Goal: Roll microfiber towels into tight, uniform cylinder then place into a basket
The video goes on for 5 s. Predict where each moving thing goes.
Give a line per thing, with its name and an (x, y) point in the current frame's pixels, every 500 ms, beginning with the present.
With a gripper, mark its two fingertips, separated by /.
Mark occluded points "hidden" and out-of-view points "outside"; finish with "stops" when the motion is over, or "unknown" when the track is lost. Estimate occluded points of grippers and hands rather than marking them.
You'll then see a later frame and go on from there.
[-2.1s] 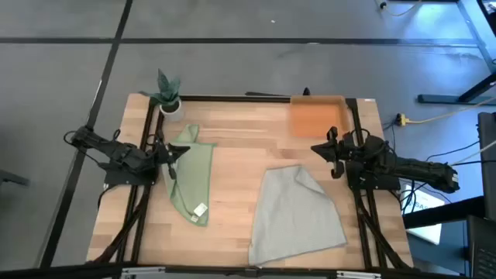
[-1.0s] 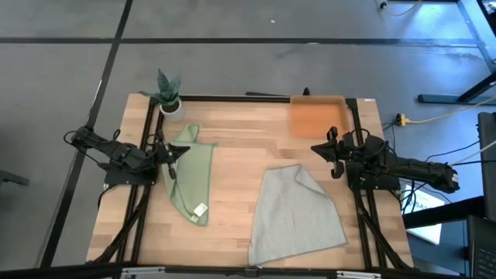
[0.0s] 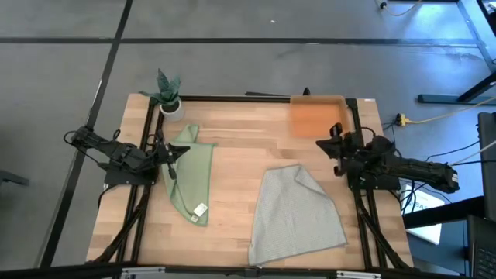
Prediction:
robot's left gripper: (191, 148)/(191, 148) (191, 148)/(191, 148) (189, 145)/(189, 145) (187, 138)/(187, 138) (207, 138)/(207, 138) (214, 144)/(214, 144) (215, 148)/(215, 148) stops
robot's right gripper: (317, 142)/(317, 142) (333, 122)/(333, 122) (324, 123)/(324, 123) (315, 127)/(315, 127) (307, 147)/(307, 147) (296, 171)/(296, 170) (296, 183)/(297, 178) (297, 181)/(298, 176) (298, 183)/(299, 177) (297, 182)/(297, 180) (286, 171)/(286, 171)

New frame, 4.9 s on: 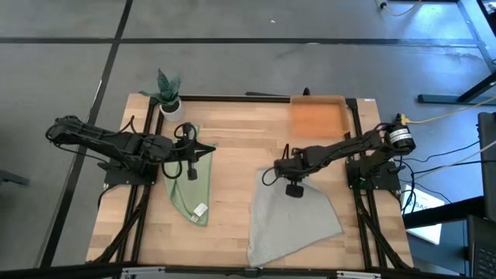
gray microfiber towel: (291, 213) (278, 192) stops
robot's right gripper: (290, 175)/(290, 174) (269, 158)/(269, 158) (266, 159)/(266, 155) (258, 160)/(259, 157) (258, 161)/(258, 155) (260, 159)/(260, 152) (262, 157)/(262, 152) (260, 156)/(260, 155) (260, 159)/(261, 153) (262, 156)/(263, 151) (262, 154)/(262, 153)

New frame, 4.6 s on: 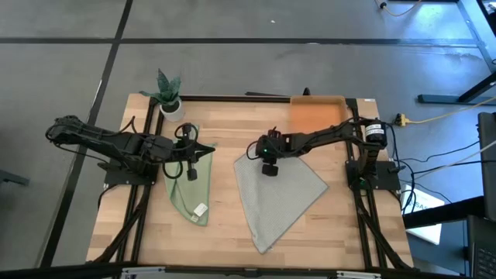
robot's left gripper: (215, 150)/(215, 150) (215, 150)/(215, 150) (215, 150)/(215, 150) (215, 150)/(215, 150) (215, 150)/(215, 150) (215, 151)/(215, 151) (222, 136)/(222, 136) (246, 134)/(246, 134) (255, 136)/(255, 136) stops
robot's right gripper: (262, 156)/(263, 151) (261, 152)/(261, 152) (260, 136)/(260, 136) (266, 131)/(267, 130) (264, 134)/(267, 129) (272, 139)/(275, 134) (297, 143)/(301, 139) (304, 160)/(307, 157) (313, 170)/(317, 167) (314, 175)/(322, 170) (315, 187)/(323, 183)

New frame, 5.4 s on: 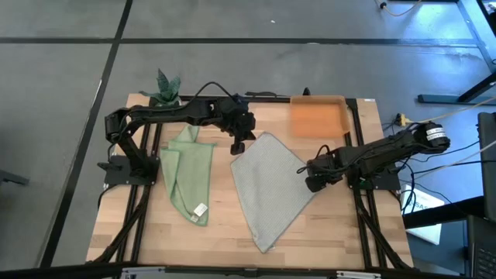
gray microfiber towel: (274, 187) (274, 187) (273, 187) (271, 186) (269, 186) (266, 186) (263, 184) stops
robot's left gripper: (255, 140)/(255, 140) (255, 139)/(255, 139) (255, 136)/(255, 137) (252, 129)/(253, 132) (252, 129)/(252, 132) (258, 135)/(258, 137) (259, 131)/(259, 133) (258, 129)/(259, 131) (262, 110)/(262, 112) (261, 126)/(262, 128) (260, 128)/(260, 130)
robot's right gripper: (319, 186)/(327, 182) (321, 184)/(324, 182) (322, 182)/(322, 182) (317, 180)/(317, 180) (304, 173)/(304, 173) (297, 170)/(297, 170) (289, 165)/(289, 165) stops

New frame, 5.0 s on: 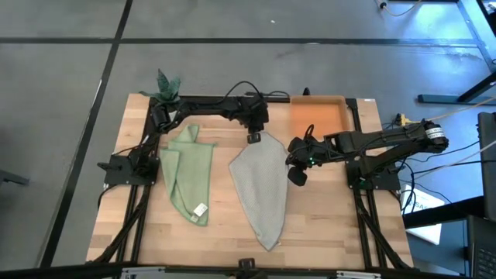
gray microfiber towel: (261, 184) (261, 184) (261, 184) (261, 184) (261, 184) (262, 182) (262, 166) (262, 144) (260, 130) (260, 108) (259, 114)
robot's left gripper: (260, 128)/(260, 130) (256, 132)/(256, 135) (247, 144)/(247, 146) (248, 142)/(248, 144) (250, 144)/(250, 146) (249, 142)/(249, 142) (246, 130)/(246, 130) (233, 114)/(233, 114) (227, 102)/(227, 102) (228, 82)/(228, 82) (224, 103)/(224, 103)
robot's right gripper: (287, 162)/(287, 162) (287, 161)/(287, 161) (287, 161)/(287, 160) (287, 161)/(287, 160) (287, 161)/(287, 160) (287, 160)/(288, 160) (289, 147)/(289, 146) (288, 125)/(288, 124) (286, 104)/(286, 104) (292, 83)/(292, 82) (287, 99)/(288, 98)

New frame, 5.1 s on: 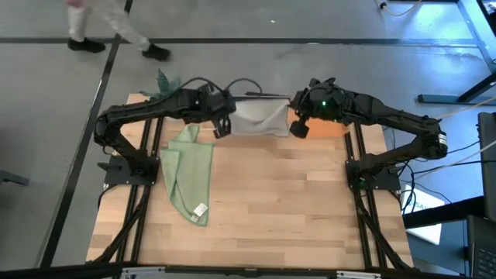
gray microfiber towel: (259, 117) (256, 142) (255, 146) (255, 119) (255, 107) (254, 114) (252, 137) (249, 144) stops
robot's left gripper: (223, 110)/(223, 110) (223, 141)/(223, 141) (220, 143)/(220, 143) (223, 103)/(223, 103) (217, 81)/(217, 81) (225, 116)/(225, 116) (220, 155)/(220, 155) (219, 170)/(219, 170) (218, 151)/(218, 151) (218, 154)/(218, 154) (218, 170)/(218, 170)
robot's right gripper: (287, 106)/(287, 106) (291, 138)/(291, 137) (286, 135)/(286, 134) (292, 94)/(292, 94) (297, 71)/(298, 70) (293, 107)/(293, 106) (295, 149)/(295, 149) (290, 158)/(290, 158) (283, 138)/(283, 138) (282, 137)/(282, 136) (279, 148)/(279, 147)

